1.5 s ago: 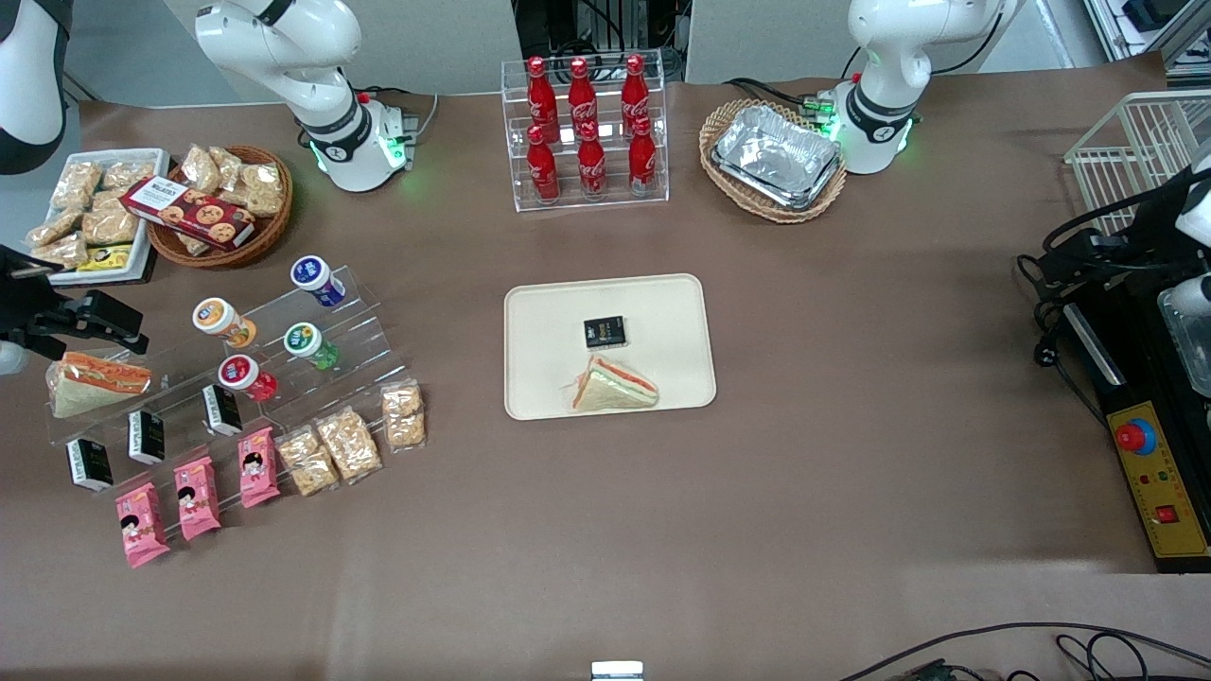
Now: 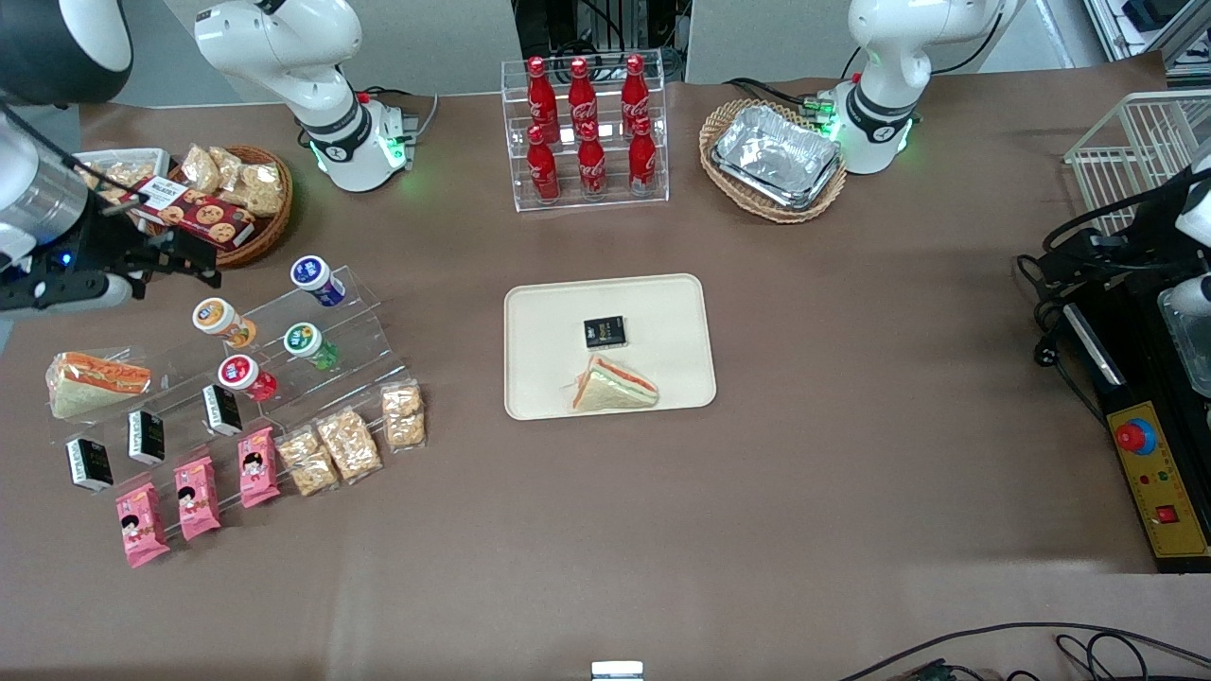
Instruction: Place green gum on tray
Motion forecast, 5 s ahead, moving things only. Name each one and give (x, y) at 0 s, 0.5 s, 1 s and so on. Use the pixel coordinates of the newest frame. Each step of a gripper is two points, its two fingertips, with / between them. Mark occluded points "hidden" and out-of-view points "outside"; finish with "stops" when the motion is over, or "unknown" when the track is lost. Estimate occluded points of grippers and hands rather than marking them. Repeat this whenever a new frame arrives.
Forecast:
green gum bottle: (310, 344) (310, 344) (310, 344) (310, 344) (310, 344) (310, 344) (310, 344) (310, 344) (310, 344) (348, 320) (390, 293)
gripper: (148, 292)/(217, 282) (175, 294)/(240, 284) (216, 335)/(275, 327) (253, 347)/(306, 341) (265, 348)/(317, 341) (271, 351)/(321, 345) (279, 351)/(323, 346) (290, 351)/(324, 346) (291, 351)/(323, 346) (263, 338)/(297, 333) (249, 275)/(289, 269)

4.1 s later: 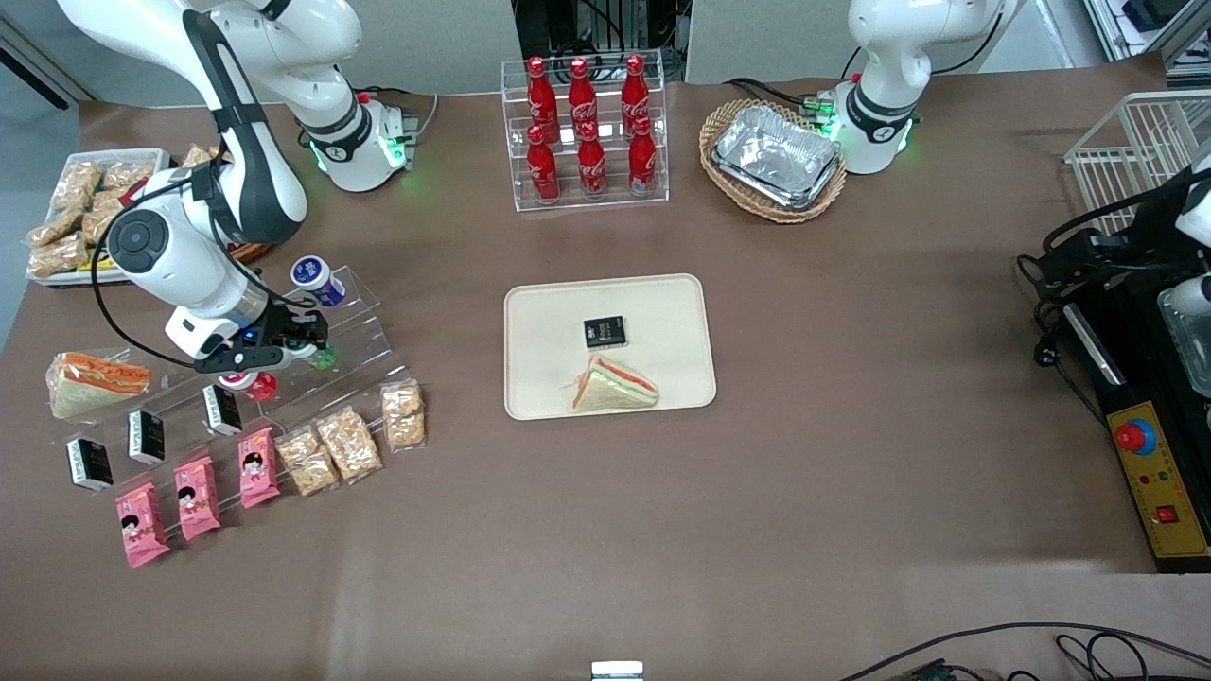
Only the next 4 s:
green gum bottle: (310, 344) (353, 317) (396, 290) (431, 267) hidden hidden hidden (545, 303) (545, 303)
gripper: (291, 351)/(322, 347) (254, 332)/(289, 327) (262, 269)/(303, 264) (428, 262)/(467, 261) (497, 303)/(530, 303) (527, 307)/(557, 307) (527, 305)/(566, 304) (488, 302)/(541, 304) (353, 315)/(415, 320)

